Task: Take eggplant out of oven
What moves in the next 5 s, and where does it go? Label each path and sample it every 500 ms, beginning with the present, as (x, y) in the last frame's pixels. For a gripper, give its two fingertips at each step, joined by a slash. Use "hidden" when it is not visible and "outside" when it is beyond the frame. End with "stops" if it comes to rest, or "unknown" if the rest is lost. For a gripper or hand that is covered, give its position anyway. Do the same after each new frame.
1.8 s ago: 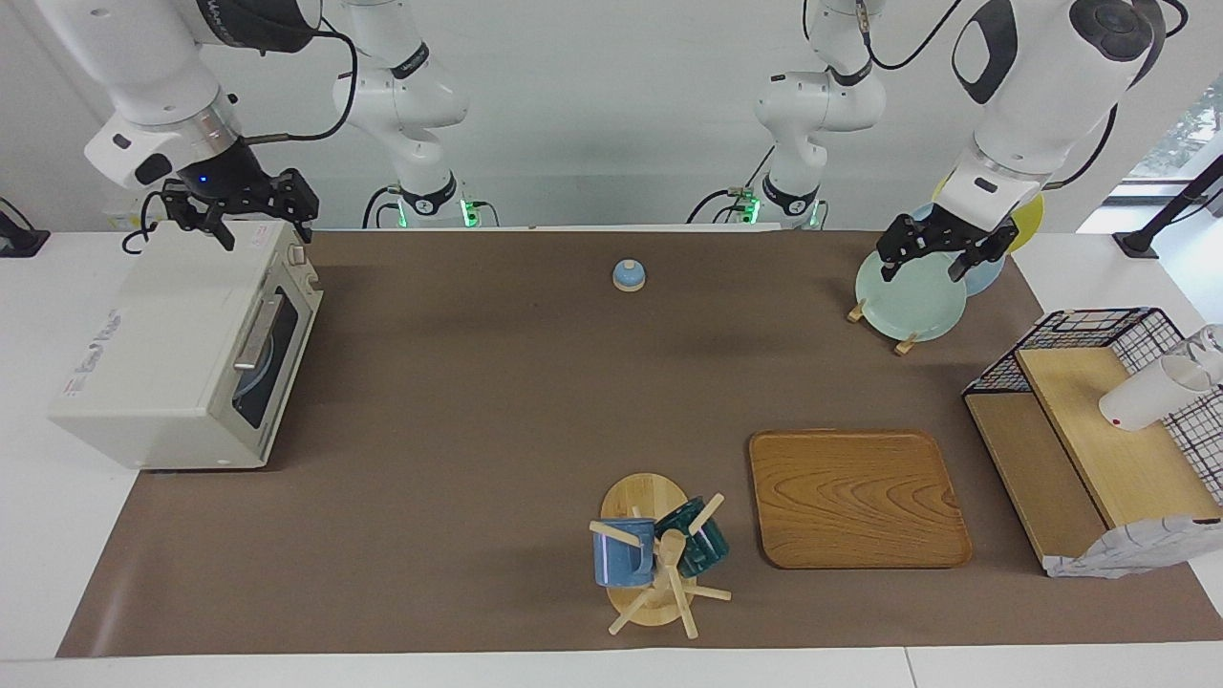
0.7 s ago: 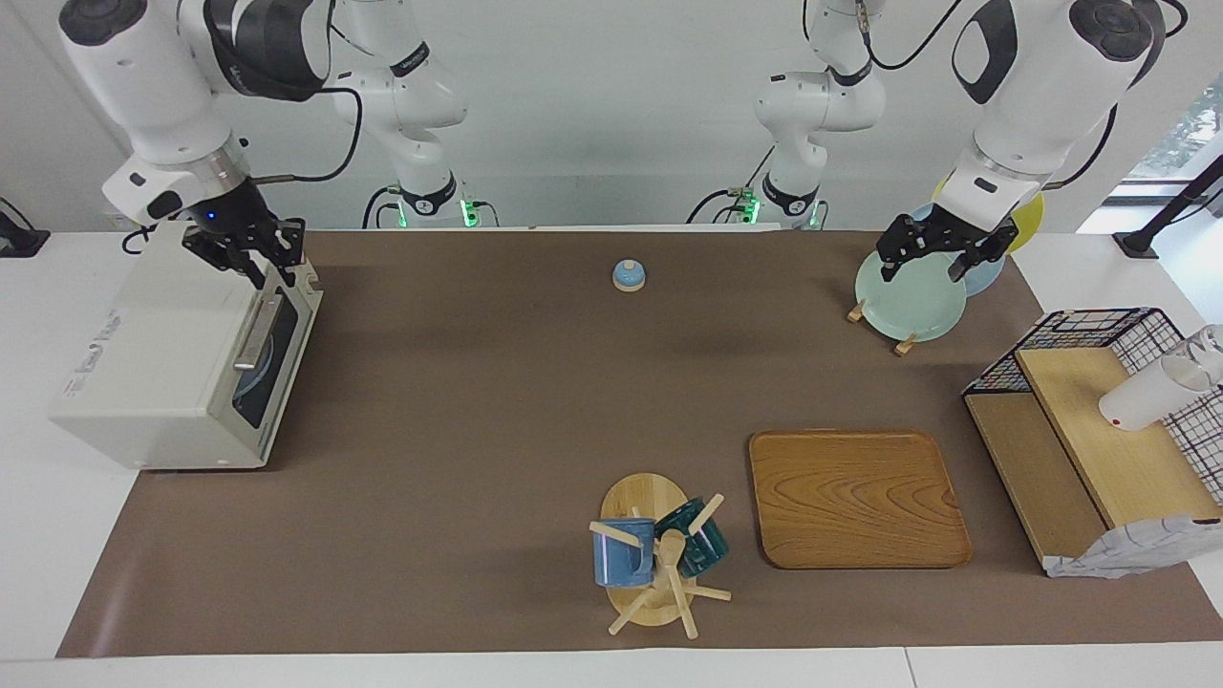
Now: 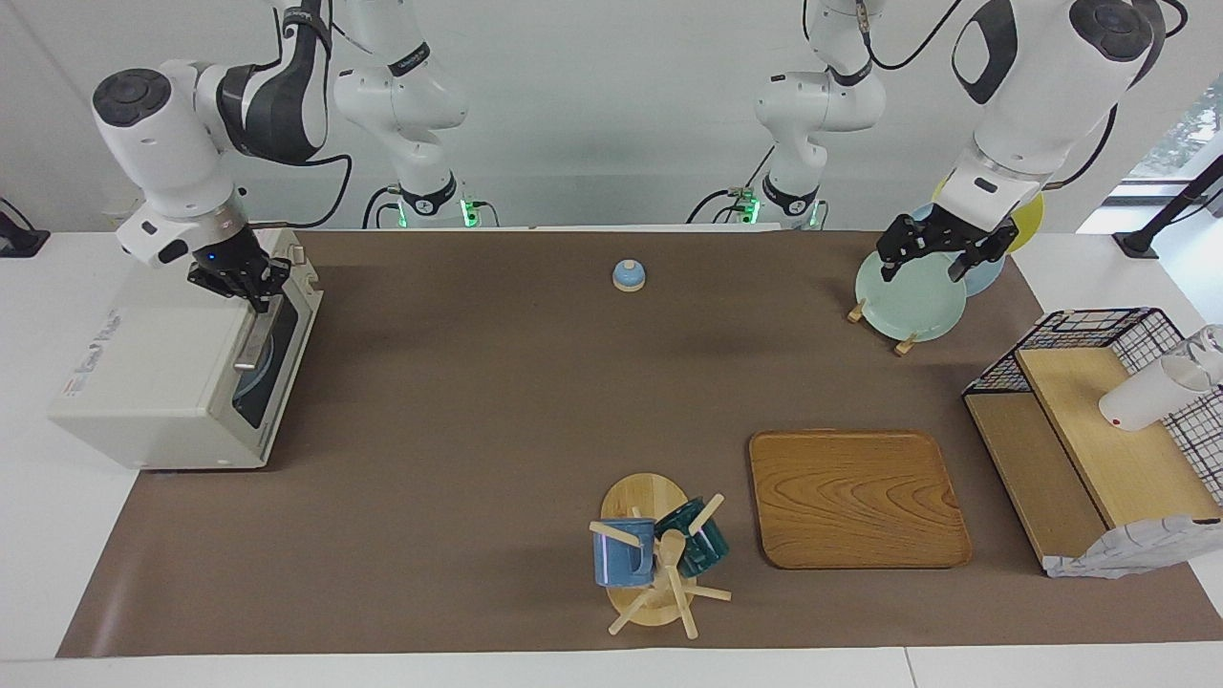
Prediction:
oven door with glass window: (273, 363) (278, 362) (299, 369) (327, 382) stops
light blue plate: (269, 363) (269, 363) (269, 363) (269, 363) (269, 363) (269, 363) (269, 363) (306, 365) (372, 367) (534, 352) (621, 360)
dark purple eggplant: hidden hidden hidden (243, 358) (248, 359) (248, 359) (248, 359) (283, 360) (346, 359) (504, 345) (593, 350)
robot's right gripper: (261, 308)/(262, 308) (272, 312)/(272, 312) (333, 334)/(333, 334) (389, 384)/(390, 384) (417, 379)/(418, 379) (328, 350)/(347, 352) (318, 356)/(336, 357) (324, 352)/(327, 352) (426, 344)/(428, 344) (595, 341)/(597, 341) (674, 356)/(676, 357)

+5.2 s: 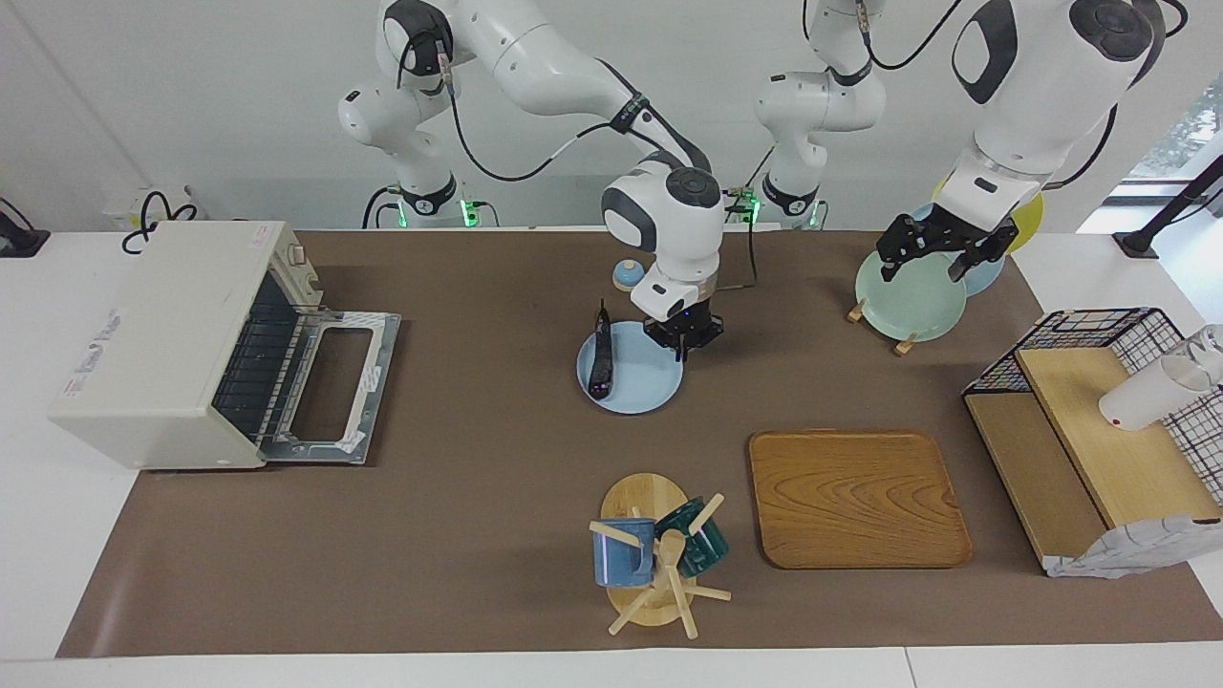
oven door with glass window: (333, 386) (333, 386) (333, 386) (332, 386) (331, 384) (296, 367) (274, 363) stops
dark purple eggplant: (602, 355) (610, 354) (602, 355) (602, 355) (602, 355) (602, 355) (602, 355) (602, 355) (602, 355) (608, 355) (653, 363)
robot's left gripper: (891, 276)/(953, 275) (891, 276)/(953, 275) (891, 276)/(953, 275) (891, 276)/(953, 275) (892, 270)/(954, 269) (792, 289)/(852, 290) (626, 344)/(678, 345) (589, 367)/(638, 368) (584, 367)/(633, 368) (594, 370)/(620, 371) (613, 375)/(632, 375)
robot's right gripper: (678, 361)/(682, 361) (577, 369)/(579, 369) (424, 376)/(425, 376) (400, 380)/(400, 380) (390, 380)/(390, 380) (353, 349)/(353, 349) (272, 285)/(274, 285) (236, 258)/(287, 252) (258, 251)/(331, 244) (249, 251)/(321, 244) (240, 244)/(313, 239)

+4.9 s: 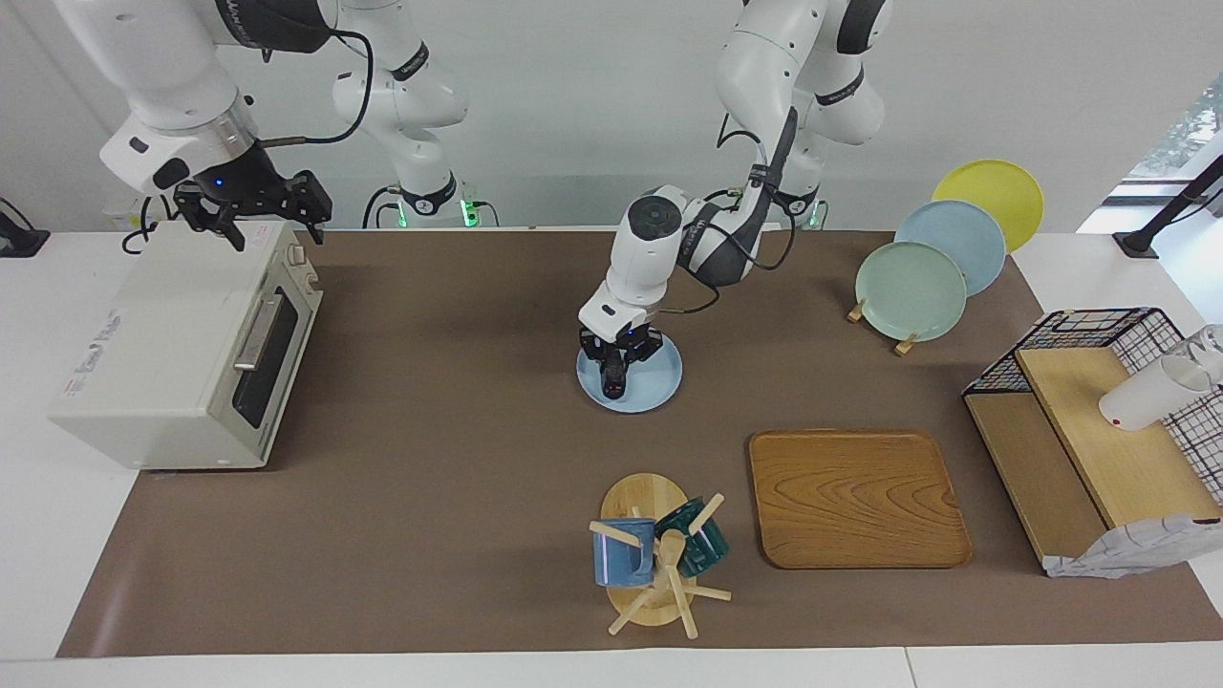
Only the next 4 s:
dark purple eggplant: (613, 355) (782, 388) (858, 452) (871, 483) stops
robot's left gripper: (601, 372)/(621, 372) (766, 402)/(788, 401) (858, 467)/(879, 466) (867, 501)/(889, 501) (865, 488)/(921, 489) (914, 350)/(976, 350) (936, 252)/(1000, 250) (911, 246)/(972, 244) (902, 243)/(964, 241)

